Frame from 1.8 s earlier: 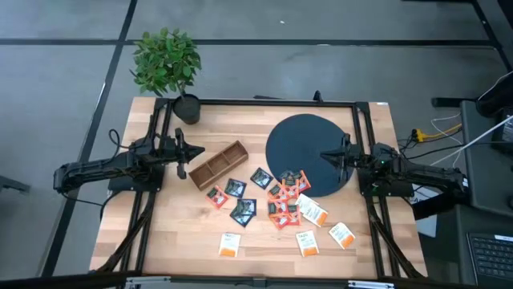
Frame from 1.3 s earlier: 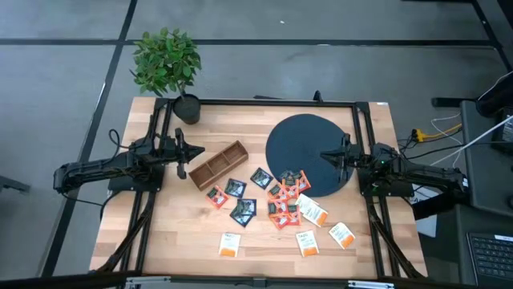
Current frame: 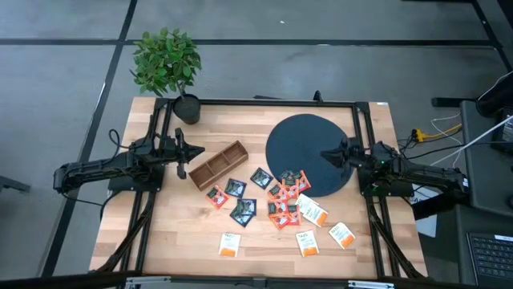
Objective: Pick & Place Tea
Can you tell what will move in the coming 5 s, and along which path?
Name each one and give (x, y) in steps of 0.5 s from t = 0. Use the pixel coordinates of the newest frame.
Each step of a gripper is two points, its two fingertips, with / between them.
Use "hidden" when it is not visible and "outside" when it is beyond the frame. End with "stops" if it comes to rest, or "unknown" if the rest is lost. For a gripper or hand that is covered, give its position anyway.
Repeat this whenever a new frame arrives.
red tea packet: (301, 181) (301, 181) (301, 181) (301, 181) (301, 181) (301, 181) (301, 181) (301, 181) (300, 182) (294, 179) (282, 170)
red tea packet: (291, 187) (291, 187) (291, 187) (291, 187) (291, 187) (291, 187) (291, 187) (291, 187) (289, 187) (284, 187) (279, 187)
robot's right gripper: (320, 154)/(321, 153) (321, 145)/(322, 143) (313, 156)/(315, 152) (304, 174)/(306, 166) (300, 175)/(303, 168) (300, 172)/(303, 166) (301, 175)/(303, 169) (300, 178)/(301, 173) (298, 175)/(298, 175) (297, 172)/(297, 172) (286, 163)/(286, 163)

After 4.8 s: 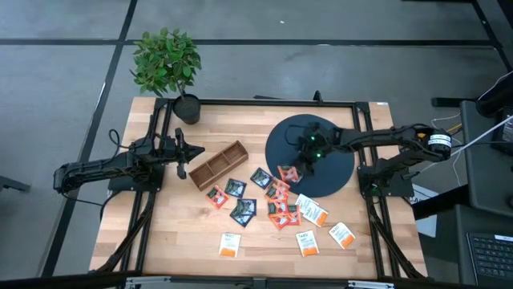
red tea packet: (289, 174) (273, 164) (261, 158) (254, 156) (247, 154) (238, 150) (232, 143) (230, 138) stops
robot's left gripper: (205, 150)/(205, 150) (205, 150)/(205, 150) (205, 150)/(205, 150) (204, 148)/(204, 148) (205, 143)/(206, 144) (216, 134)/(217, 139) (220, 133)/(221, 139) (222, 133)/(223, 139) (225, 131)/(226, 136) (225, 131)/(226, 135) (224, 132)/(224, 132)
robot's right gripper: (291, 165)/(291, 165) (277, 157)/(277, 157) (268, 151)/(268, 151) (263, 148)/(263, 148) (254, 149)/(254, 149) (245, 144)/(245, 144) (240, 136)/(240, 136) (238, 132)/(238, 132) (237, 133)/(237, 133) (237, 133)/(237, 133) (238, 132)/(238, 128)

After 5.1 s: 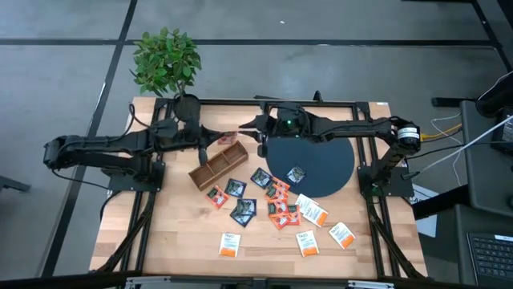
red tea packet: (228, 138) (217, 149) (217, 147) (223, 145) (228, 145) (229, 147) stops
robot's left gripper: (224, 135)/(224, 135) (213, 147)/(213, 147) (211, 145)/(211, 145) (223, 144)/(223, 144) (227, 144)/(227, 144) (227, 145)/(227, 145) (227, 143)/(227, 143) (228, 144)/(228, 144) (228, 144)/(228, 145) (228, 144)/(231, 146) (233, 149)/(234, 153)
robot's right gripper: (239, 131)/(240, 127) (249, 135)/(250, 130) (248, 134)/(249, 130) (248, 131)/(249, 127) (248, 131)/(249, 127) (248, 131)/(249, 127) (248, 131)/(249, 127) (248, 131)/(249, 127) (248, 131)/(249, 127) (248, 132)/(249, 127) (254, 143)/(255, 139)

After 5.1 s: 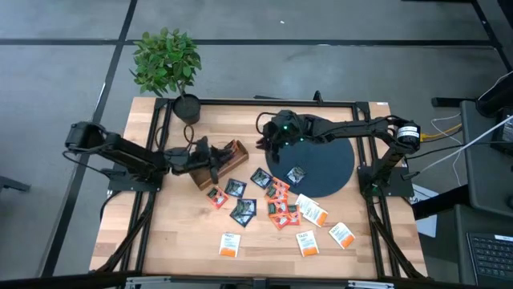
robot's left gripper: (234, 153)/(235, 156) (232, 175)/(232, 177) (233, 182)/(233, 186) (231, 188)/(231, 191) stops
robot's right gripper: (257, 148)/(257, 144) (268, 170)/(269, 167) (282, 187)/(283, 184) (290, 194)/(293, 191) (287, 199)/(293, 192) (284, 200)/(289, 194) (284, 202)/(289, 196) (283, 203)/(288, 197) (282, 200)/(285, 196) stops

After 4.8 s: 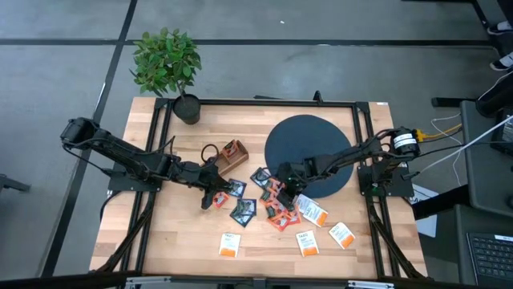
robot's left gripper: (231, 186)/(231, 189) (231, 186)/(231, 190) (231, 186)/(231, 190) (243, 198)/(243, 201) (255, 201)/(254, 204) (263, 202)/(261, 206) (263, 205)/(261, 210) (270, 208)/(268, 212) (270, 216)/(267, 219) (273, 210)/(270, 214) (272, 212)/(271, 214)
robot's right gripper: (279, 201)/(282, 197) (279, 201)/(283, 196) (282, 206)/(286, 202) (281, 207)/(285, 202) (281, 207)/(285, 202) (282, 208)/(285, 203) (289, 190)/(294, 184) (292, 197)/(297, 191) stops

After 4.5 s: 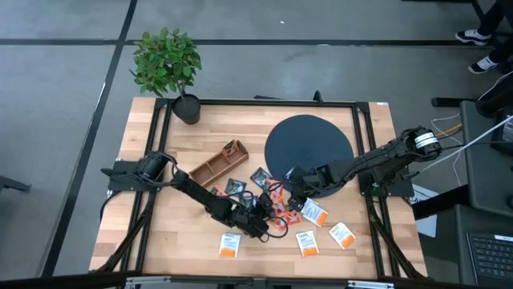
red tea packet: (271, 197) (266, 199) (261, 201) (256, 203) (241, 192) (233, 188) (232, 184) (237, 180) (244, 180) (251, 180) (255, 179)
red tea packet: (276, 210) (272, 210) (269, 209) (265, 208) (261, 205) stops
robot's left gripper: (273, 210)/(270, 214) (272, 212)/(271, 214) (270, 214)/(270, 214) (262, 211)/(262, 211) (238, 198)/(238, 198) (227, 189)/(227, 189) (226, 190)/(226, 190) (234, 188)/(234, 188) (239, 186)/(239, 186) (246, 189)/(246, 189) (252, 186)/(252, 186)
robot's right gripper: (292, 198)/(297, 192) (291, 198)/(296, 192) (291, 198)/(296, 192) (292, 198)/(296, 191) (290, 197)/(294, 190) (268, 202)/(270, 195) (260, 187)/(260, 182) (259, 180)/(258, 174) (260, 179)/(259, 174) (262, 182)/(260, 176) (262, 182)/(260, 179)

